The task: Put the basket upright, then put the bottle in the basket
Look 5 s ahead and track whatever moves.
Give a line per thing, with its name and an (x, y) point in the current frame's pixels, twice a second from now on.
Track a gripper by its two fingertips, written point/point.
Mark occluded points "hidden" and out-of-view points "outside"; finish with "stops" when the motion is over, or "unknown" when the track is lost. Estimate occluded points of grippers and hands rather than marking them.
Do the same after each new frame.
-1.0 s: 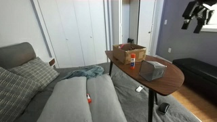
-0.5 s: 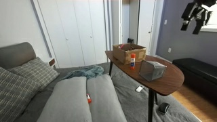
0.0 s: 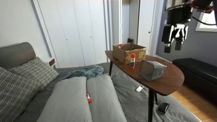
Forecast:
gray wire mesh basket: (153, 70) (153, 70) (153, 70) (152, 69) (151, 67) (152, 65) (155, 65) stops
gripper: (178, 50)/(168, 53) (159, 55)/(149, 60) (156, 57)/(145, 64) (155, 61)/(149, 66) (154, 59)/(153, 60) (159, 60)/(158, 60) (162, 57)/(155, 58) (158, 45)/(146, 47) (147, 50)/(134, 53) (139, 53)/(127, 56) (137, 54)/(127, 57)

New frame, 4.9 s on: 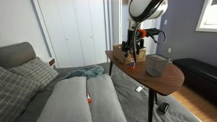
glue stick with orange cap: (133, 61) (133, 61) (133, 61) (135, 60) (142, 45) (155, 36) (160, 43) (159, 54) (156, 59) (156, 66) (159, 66)
gripper: (137, 54)/(126, 57) (136, 56)/(128, 58) (137, 56)/(130, 58) (136, 57)/(132, 58) (144, 39)/(140, 39) (160, 26)/(155, 27) (164, 41)/(159, 41) (161, 50)/(156, 51) (158, 54)/(154, 55) (159, 55)/(153, 55) (163, 43)/(150, 44)

